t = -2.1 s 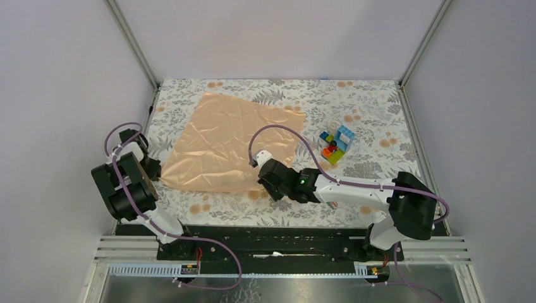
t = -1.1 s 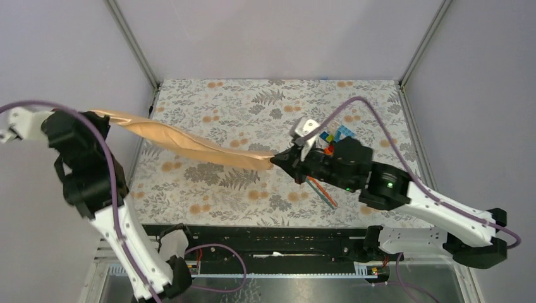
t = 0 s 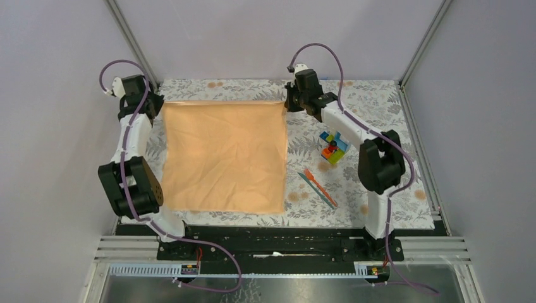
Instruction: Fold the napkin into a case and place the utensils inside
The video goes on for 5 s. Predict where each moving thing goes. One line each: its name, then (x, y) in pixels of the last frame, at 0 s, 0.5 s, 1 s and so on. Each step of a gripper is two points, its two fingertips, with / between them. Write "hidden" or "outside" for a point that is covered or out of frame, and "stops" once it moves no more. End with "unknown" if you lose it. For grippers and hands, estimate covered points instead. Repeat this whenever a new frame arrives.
orange napkin: (224, 157) (234, 143) (232, 151) (233, 153) (233, 153) (233, 152) (233, 150) (233, 152) (233, 154) (233, 147) (234, 147)
robot's left gripper: (159, 102)/(159, 102) (173, 120)/(173, 120) (178, 158)/(178, 158) (172, 168)/(172, 168) (173, 148)/(173, 148) (164, 88)/(164, 88) (174, 127)/(174, 127) (171, 164)/(171, 164) (172, 169)/(172, 169) (167, 123)/(167, 123) (169, 114)/(169, 114)
robot's right gripper: (286, 105)/(286, 105) (288, 117)/(288, 117) (291, 157)/(291, 157) (297, 166)/(297, 166) (292, 157)/(292, 157) (289, 95)/(289, 95) (291, 136)/(291, 136) (294, 159)/(294, 159) (291, 165)/(291, 165) (281, 115)/(281, 114) (286, 116)/(286, 116)

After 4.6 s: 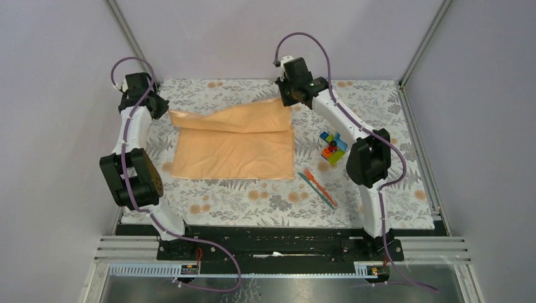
robot's left gripper: (165, 109)/(165, 109) (171, 125)/(171, 125) (174, 159)/(174, 159) (172, 165)/(172, 165) (172, 167)/(172, 167) (171, 170)/(171, 170) (171, 170)/(171, 170) (161, 177)/(173, 166) (174, 170)/(188, 156) (176, 177)/(190, 163) (176, 166)/(190, 152)
robot's right gripper: (283, 101)/(283, 101) (288, 124)/(288, 124) (291, 160)/(292, 160) (290, 166)/(290, 166) (289, 168)/(290, 168) (289, 171)/(291, 170) (289, 172)/(291, 171) (283, 174)/(298, 166) (268, 167)/(286, 161) (273, 177)/(290, 176) (267, 170)/(285, 168)

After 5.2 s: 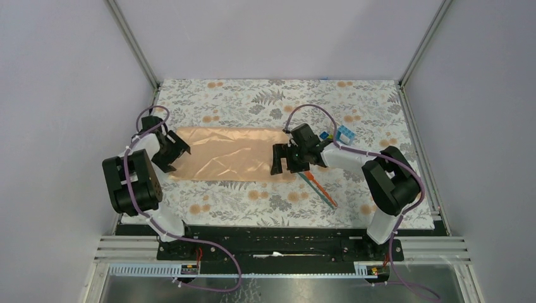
robot's left gripper: (175, 168)/(189, 154) (183, 147)/(195, 131) (191, 135)/(198, 119) (194, 124)/(202, 108) (189, 128)/(196, 112) (188, 126)/(195, 111) (188, 118)/(193, 102) (186, 119)/(192, 104) (191, 119)/(205, 106) (162, 157)/(176, 146) (166, 168)/(178, 160)
robot's right gripper: (272, 173)/(290, 171) (257, 140)/(274, 141) (268, 129)/(282, 135) (269, 123)/(284, 129) (270, 126)/(284, 132) (279, 125)/(294, 129) (276, 121)/(291, 127) (274, 133)/(292, 136) (280, 169)/(298, 169) (277, 170)/(294, 170) (276, 171)/(292, 171)

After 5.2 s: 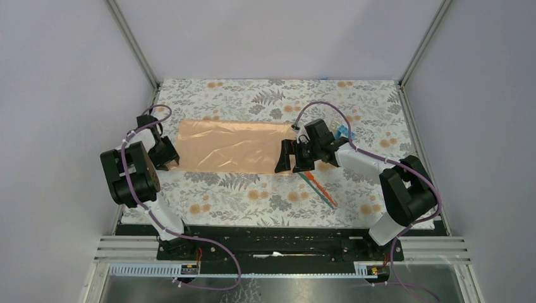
robot's left gripper: (168, 169)/(178, 163) (165, 166)/(177, 161) (171, 164)/(175, 162) (170, 179)/(170, 179) (187, 183)/(187, 183) stops
robot's right gripper: (276, 171)/(292, 171) (276, 171)/(292, 170) (278, 169)/(296, 168) (281, 154)/(300, 155) (283, 151)/(297, 149) (284, 144)/(299, 139) (282, 140)/(298, 136) (282, 139)/(296, 136) (286, 137)/(294, 134) (281, 139)/(295, 135) (287, 136)/(290, 135)

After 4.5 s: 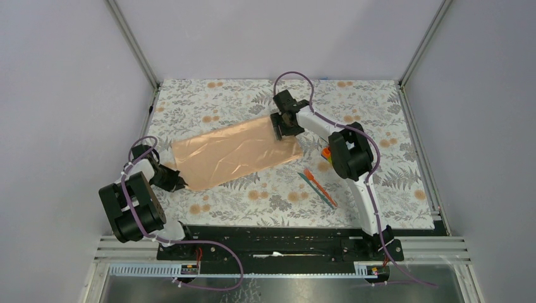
orange napkin: (236, 151) (237, 151) (243, 153) (252, 152) (252, 152) (237, 160) (227, 168) (219, 173) (215, 178) stops
robot's left gripper: (186, 185)/(186, 185) (186, 186)/(186, 186) (194, 185)/(194, 185) (205, 188)/(205, 187) (191, 193)/(203, 175) (174, 174)/(189, 157) (172, 177)/(188, 159) (185, 184)/(190, 178) (189, 188)/(192, 185) stops
robot's right gripper: (281, 139)/(295, 135) (287, 136)/(289, 135) (292, 134)/(292, 134) (302, 125)/(302, 125) (298, 128)/(298, 128) (251, 149)/(251, 149) (227, 165)/(227, 165) (212, 157)/(212, 157) (204, 170)/(204, 170) (192, 174)/(192, 174) (190, 177)/(190, 177)

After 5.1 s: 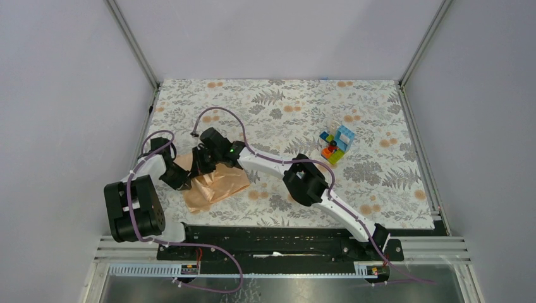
orange napkin: (213, 181) (213, 181) (213, 179) (212, 176) (211, 175) (211, 175) (211, 175) (211, 175) (211, 175) (222, 173) (245, 166)
robot's left gripper: (189, 188)/(190, 187) (176, 179)/(178, 176) (173, 177)/(177, 172) (179, 171)/(187, 163) (177, 168)/(186, 159) (165, 159)/(176, 148) (174, 161)/(186, 150) (180, 161)/(193, 150) (180, 161)/(193, 150) (181, 161)/(195, 150) (199, 163)/(212, 153)
robot's right gripper: (190, 177)/(190, 177) (189, 182)/(200, 180) (186, 174)/(201, 171) (218, 162)/(231, 162) (204, 172)/(217, 174) (169, 157)/(181, 160) (237, 168)/(251, 169) (248, 181)/(256, 184) (246, 181)/(249, 182) (255, 180)/(255, 180) (288, 149)/(288, 149)

